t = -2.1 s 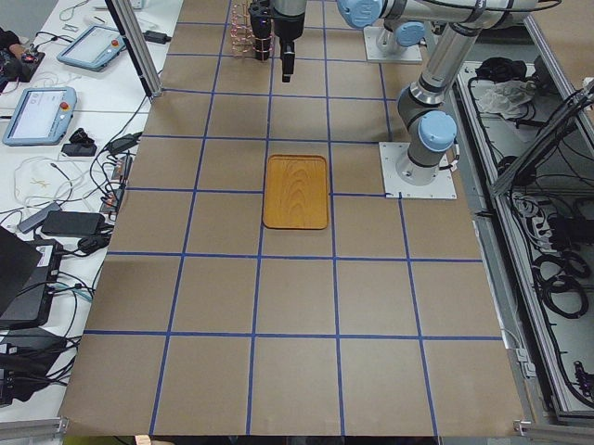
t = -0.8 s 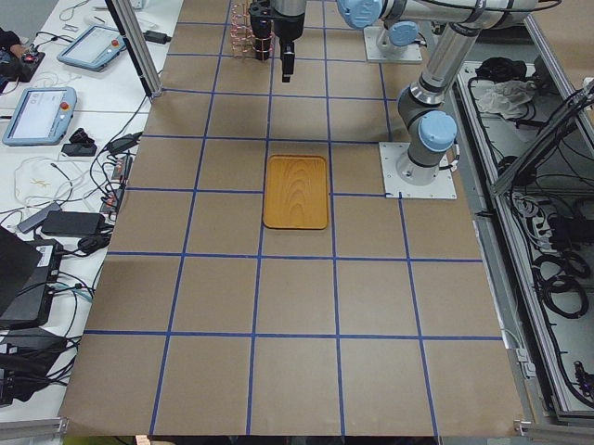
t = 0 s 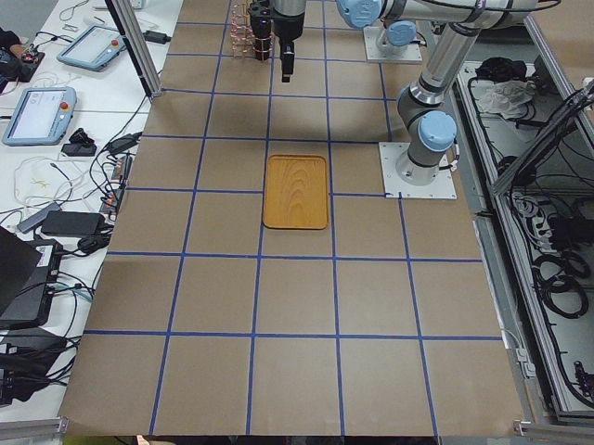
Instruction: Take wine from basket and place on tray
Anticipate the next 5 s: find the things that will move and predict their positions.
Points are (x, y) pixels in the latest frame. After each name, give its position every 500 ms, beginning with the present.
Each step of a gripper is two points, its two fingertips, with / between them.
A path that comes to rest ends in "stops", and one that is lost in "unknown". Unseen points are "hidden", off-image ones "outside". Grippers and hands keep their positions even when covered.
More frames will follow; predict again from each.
dark wine bottle: hidden hidden hidden hidden hidden hidden (281, 50) (278, 66) (278, 74) (279, 78) (281, 82)
robot's right gripper: outside (265, 0)/outside outside outside outside outside (287, 20)/(289, 15) (280, 41)/(282, 36) (282, 57)/(284, 52) (282, 59)/(285, 54) (277, 49)/(280, 38)

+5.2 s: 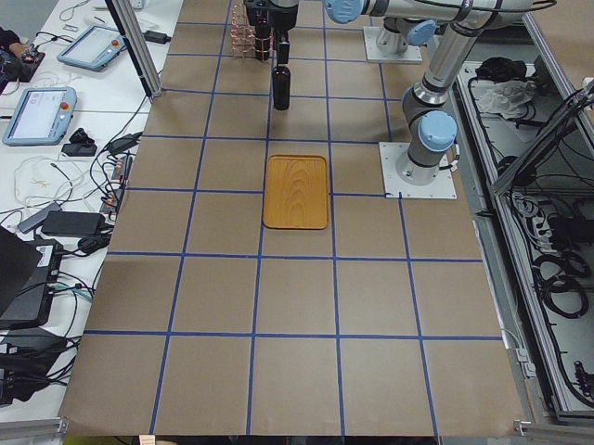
dark wine bottle: (281, 83) (281, 83) (281, 83) (281, 83) (280, 84) (278, 85) (276, 85) (283, 109) (292, 138) (295, 153) (298, 167)
robot's left gripper: (281, 72)/(278, 51) (276, 54)/(276, 36) (273, 51)/(275, 35) (278, 61)/(280, 45) (283, 65)/(285, 52) (283, 62)/(284, 54) (279, 59)/(280, 53) (281, 76)/(281, 70) (294, 120)/(293, 112) (300, 136)/(300, 128) (302, 145)/(301, 137)
robot's right gripper: (273, 28)/(276, 15) outside stops

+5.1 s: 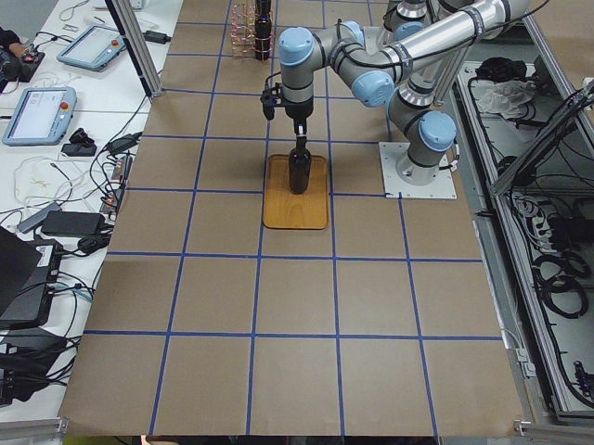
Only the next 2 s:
robot's left gripper: (301, 145)/(301, 137) (298, 146)/(298, 130) (291, 105)/(290, 83) (278, 63)/(274, 44) (273, 56)/(271, 38)

